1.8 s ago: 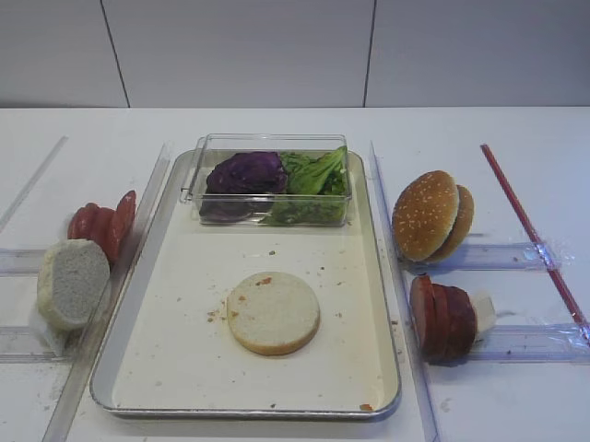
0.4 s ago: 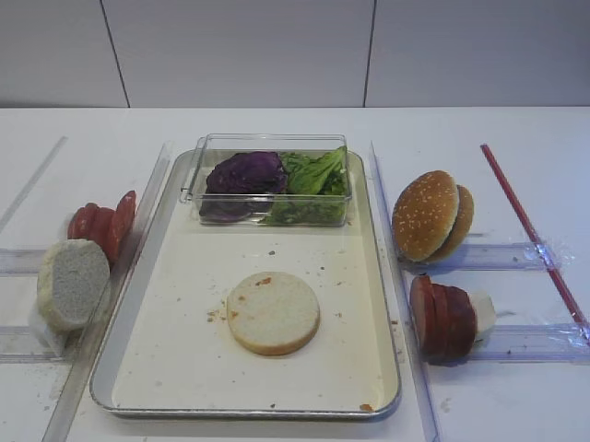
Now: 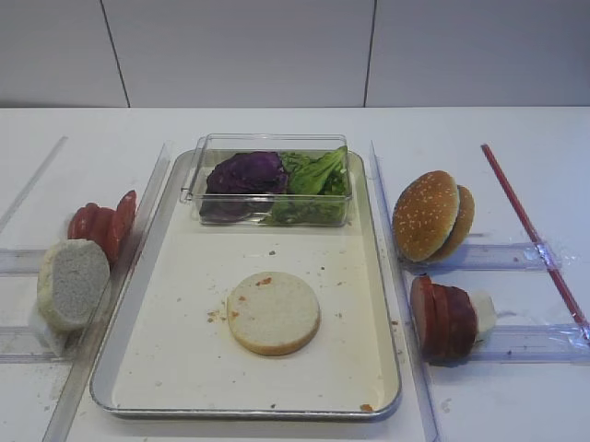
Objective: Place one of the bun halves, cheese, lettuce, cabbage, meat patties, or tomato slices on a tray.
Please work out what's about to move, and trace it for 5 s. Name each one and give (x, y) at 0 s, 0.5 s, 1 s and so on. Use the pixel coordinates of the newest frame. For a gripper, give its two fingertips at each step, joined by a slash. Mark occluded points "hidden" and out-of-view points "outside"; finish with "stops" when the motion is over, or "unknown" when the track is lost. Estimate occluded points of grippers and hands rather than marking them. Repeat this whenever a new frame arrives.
robot's right gripper: outside outside outside (536, 88)/outside (404, 62)/(466, 63) (330, 85)/(384, 82) (296, 114)/(346, 110) (283, 137)/(328, 140) (282, 161)/(325, 164) (286, 164)/(327, 165) (286, 176)/(326, 175)

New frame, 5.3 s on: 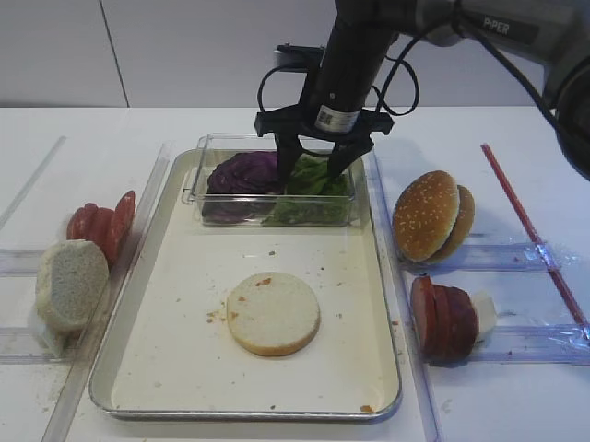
green lettuce leaf: (314, 175) (316, 176) (315, 175) (314, 170) (312, 158) (314, 149) (317, 141) (317, 136) (280, 206) (270, 245) (268, 255)
robot's right gripper: (287, 178)/(325, 176) (291, 183)/(326, 177) (301, 187)/(323, 182) (309, 185)/(315, 184) (309, 160)/(313, 159) (303, 124)/(308, 124) (316, 109)/(321, 108) (319, 129)/(325, 128) (276, 205)/(281, 203) (272, 239)/(278, 236) (273, 249)/(277, 246)

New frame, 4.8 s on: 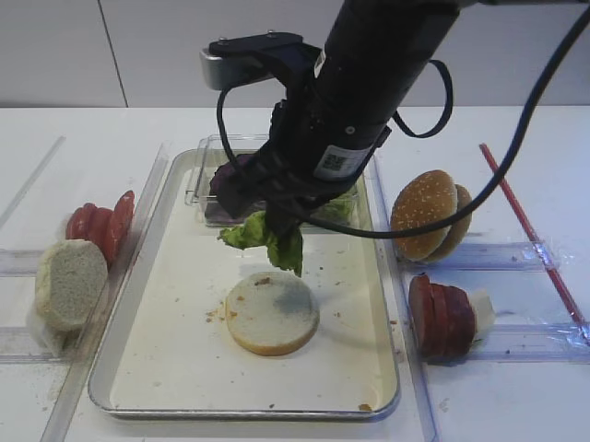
green lettuce leaf: (265, 239) (271, 272) (277, 293) (271, 305) (263, 314) (259, 324) stops
robot's right gripper: (272, 233)/(277, 231) (276, 266)/(281, 263) (284, 286)/(289, 283) (279, 303)/(284, 300) (258, 313)/(285, 292) (257, 299)/(292, 274) (259, 295)/(296, 271) (229, 202)/(273, 185) (278, 137)/(322, 130) (416, 57)/(459, 57) (535, 61)/(583, 63)

